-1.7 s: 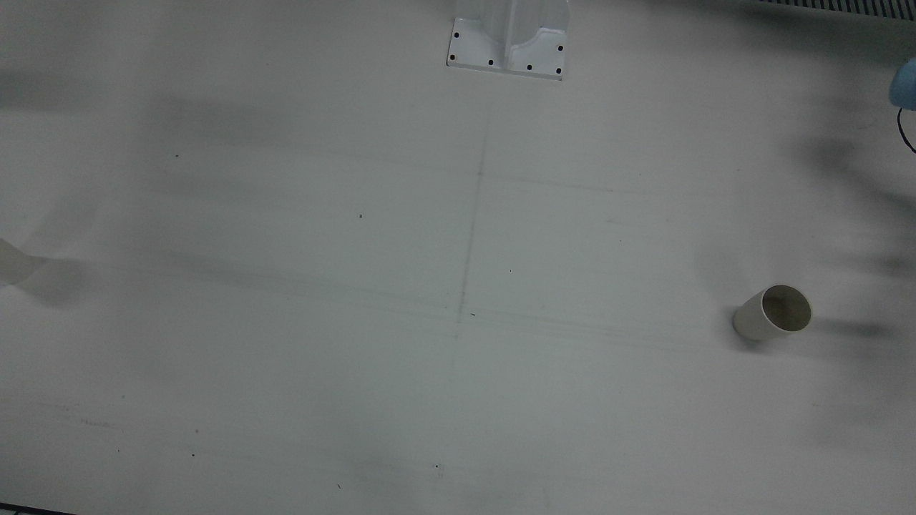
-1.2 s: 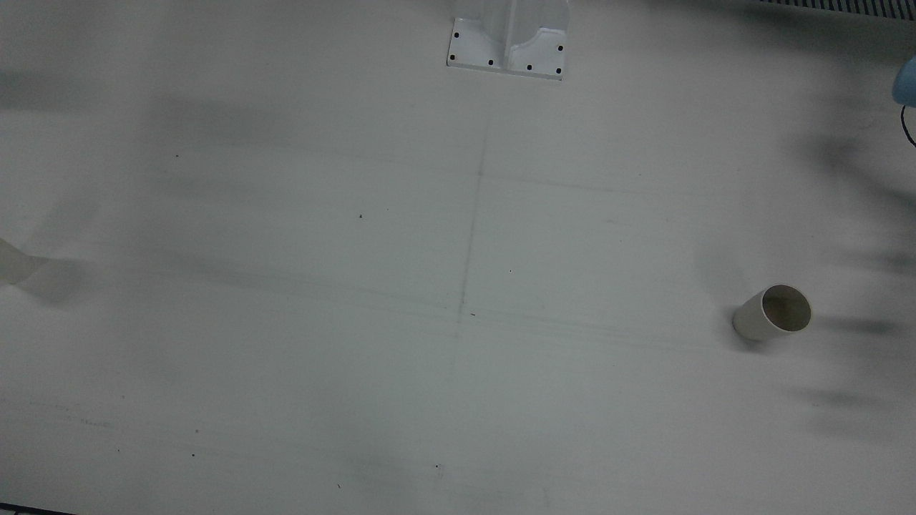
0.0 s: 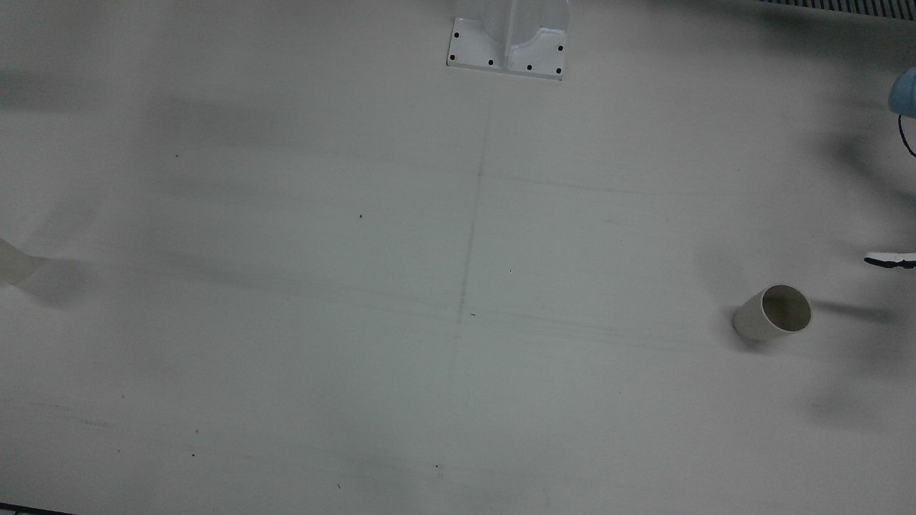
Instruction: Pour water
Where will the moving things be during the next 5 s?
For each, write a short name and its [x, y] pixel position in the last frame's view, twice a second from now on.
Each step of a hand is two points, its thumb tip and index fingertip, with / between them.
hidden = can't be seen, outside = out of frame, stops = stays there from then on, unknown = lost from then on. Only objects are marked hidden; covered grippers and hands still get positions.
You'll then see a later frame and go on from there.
right robot hand: [864, 259]/[915, 383] [833, 263]/[879, 385] [803, 267]/[841, 386] [782, 271]/[818, 387] [773, 274]/[807, 389] [768, 272]/[800, 385] [762, 270]/[790, 376] [755, 270]/[779, 354] [748, 270]/[767, 331] [742, 270]/[758, 318] [737, 270]/[754, 321]

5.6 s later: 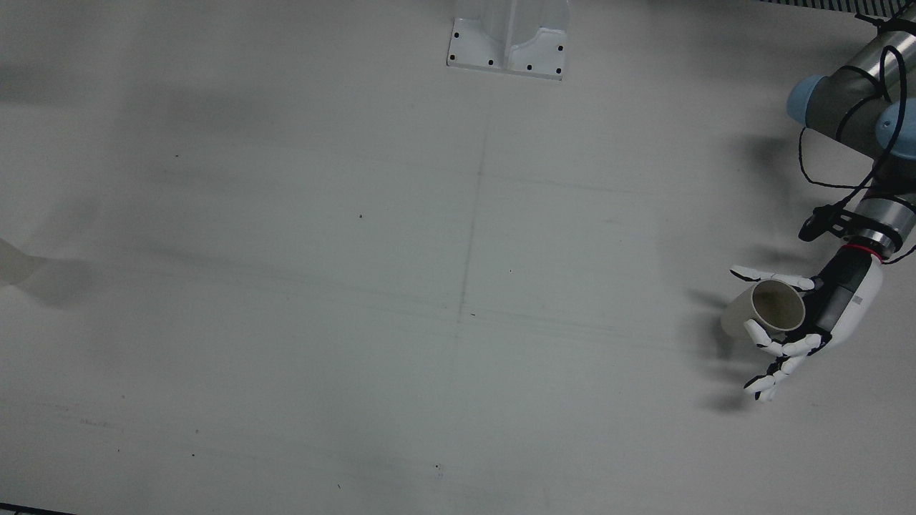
beige cup: [763, 310] [760, 293] [759, 286] [758, 280] [758, 278] [761, 279] [766, 281] [739, 278] [669, 270] [600, 262] [536, 257]
white cup with spout: [6, 262] [6, 262] [6, 262] [6, 262] [6, 262] [5, 259] [2, 248] [0, 242] hidden hidden hidden
right robot hand: [731, 269]/[749, 323] [725, 251]/[744, 307] [724, 242]/[744, 302] [722, 234]/[743, 297] [723, 230]/[744, 295] [725, 230]/[747, 297] [729, 230]/[753, 300] [704, 227]/[724, 297] [641, 220]/[649, 287] [579, 214]/[576, 277] [521, 208]/[511, 270]

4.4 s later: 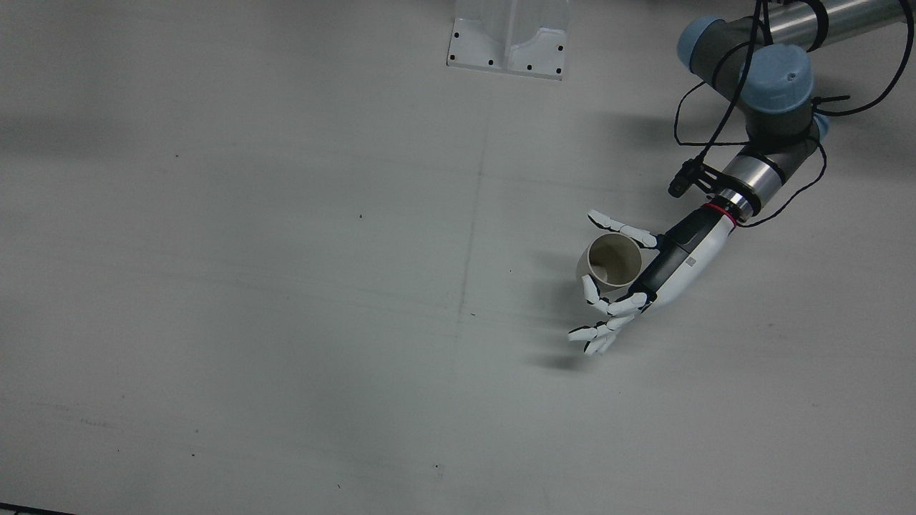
beige cup: [610, 263] [547, 257] [483, 252] [448, 250] [440, 251] [432, 253] [482, 266] [553, 287] [612, 308] [675, 338] [739, 369]
white cup with spout: hidden hidden [218, 170] [198, 170] [159, 169] [120, 168] hidden hidden hidden hidden hidden
left robot hand: outside outside [196, 140]/[216, 213] [178, 136]/[198, 215] [143, 128]/[161, 218] [107, 120]/[125, 222] outside outside outside outside outside
right robot hand: [588, 215]/[587, 278] [530, 209]/[521, 271] [472, 203]/[456, 265] [439, 200]/[419, 263] [431, 199]/[410, 265] [422, 198]/[401, 267] [466, 207]/[451, 281] [531, 226]/[526, 302] [587, 244]/[590, 323] [646, 275]/[658, 355] [706, 308]/[727, 389]

